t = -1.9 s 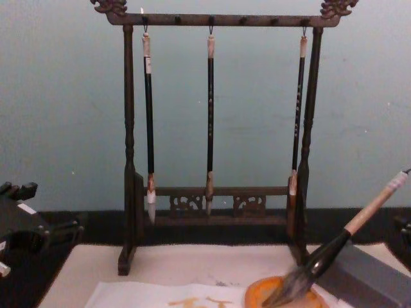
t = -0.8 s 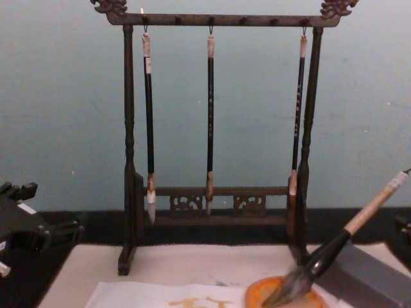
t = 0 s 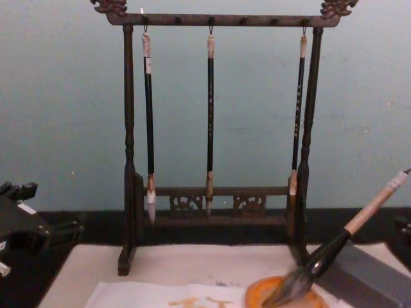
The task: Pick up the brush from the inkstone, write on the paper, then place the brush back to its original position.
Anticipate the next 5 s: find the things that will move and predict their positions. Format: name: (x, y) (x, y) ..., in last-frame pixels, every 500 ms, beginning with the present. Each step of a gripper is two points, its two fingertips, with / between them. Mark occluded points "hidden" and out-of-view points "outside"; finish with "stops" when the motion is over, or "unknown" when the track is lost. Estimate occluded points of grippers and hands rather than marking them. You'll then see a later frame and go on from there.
robot's right gripper: (398, 218)/outside (398, 218)/outside (398, 218)/outside (399, 215)/outside (392, 201)/outside (381, 192)/outside (366, 188)/(400, 218) (358, 185)/(390, 217) (354, 191)/(385, 223) (352, 188)/(383, 220) (354, 192)/(379, 217)

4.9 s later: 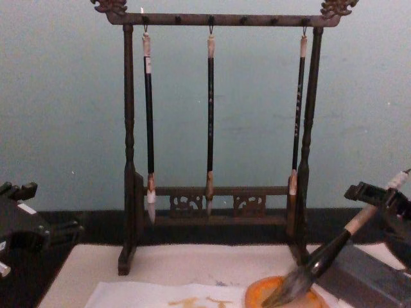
large calligraphy brush with wooden handle: (335, 244) (335, 244) (336, 244) (336, 228) (335, 212) (341, 200) (349, 189) (356, 177) (372, 201) (375, 222) (367, 237)
robot's right gripper: (353, 190)/(381, 218) (361, 198)/(374, 211) (366, 202)/(372, 208) (365, 200)/(371, 206) (361, 168)/(367, 174) (355, 125)/(362, 130) (354, 101)/(362, 103) (359, 107)/(366, 107) (377, 129)/(383, 126) (374, 147)/(380, 144) (358, 167)/(365, 162)

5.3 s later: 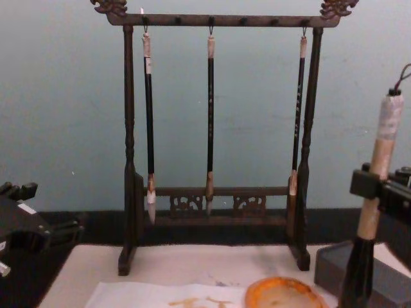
large calligraphy brush with wooden handle: (364, 246) (361, 248) (356, 253) (351, 256) (352, 261) (357, 267) (368, 271) (380, 274) (389, 275) (398, 276) (404, 269)
robot's right gripper: (357, 174)/(364, 168) (355, 177)/(362, 171) (350, 184)/(356, 177) (343, 187)/(350, 179) (343, 192)/(350, 185) (346, 198)/(353, 190) (358, 203)/(364, 195) (367, 204)/(373, 195) (376, 209)/(382, 199) (384, 208)/(390, 198) (391, 206)/(397, 195)

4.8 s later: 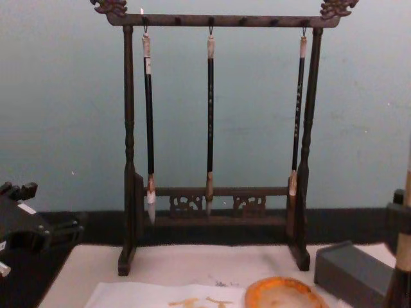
large calligraphy brush with wooden handle: (403, 275) (407, 260) (409, 212) (395, 174) (370, 151) (363, 154) (356, 177) (350, 197) (346, 210) (344, 221) (342, 228)
robot's right gripper: (389, 207)/(395, 197) (395, 192)/(401, 182) (406, 145)/outside (400, 107)/(407, 102) (384, 87)/(391, 86) (384, 95)/(390, 99) (379, 126)/(384, 131) (375, 149)/(380, 155) (371, 167)/(375, 173) (369, 181)/(374, 187) (369, 184)/(373, 190)

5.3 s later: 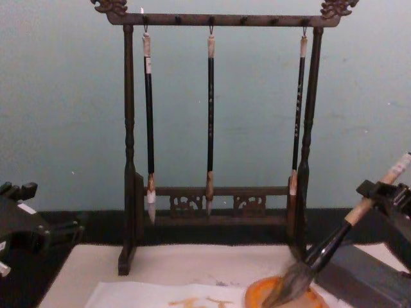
large calligraphy brush with wooden handle: (340, 230) (340, 230) (340, 238) (340, 244) stops
robot's right gripper: (368, 186)/(372, 192) (368, 186)/(372, 192) (362, 178)/(375, 197) (358, 172)/(381, 204) (359, 176)/(382, 209) (360, 182)/(384, 214) (377, 189)/(403, 223) (396, 196)/outside (379, 185)/outside (349, 200)/(404, 196) (343, 224)/(400, 214)

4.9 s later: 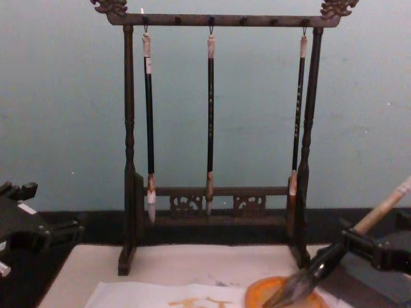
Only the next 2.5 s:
robot's right gripper: (343, 221)/(400, 211) (342, 238)/(398, 227) stops

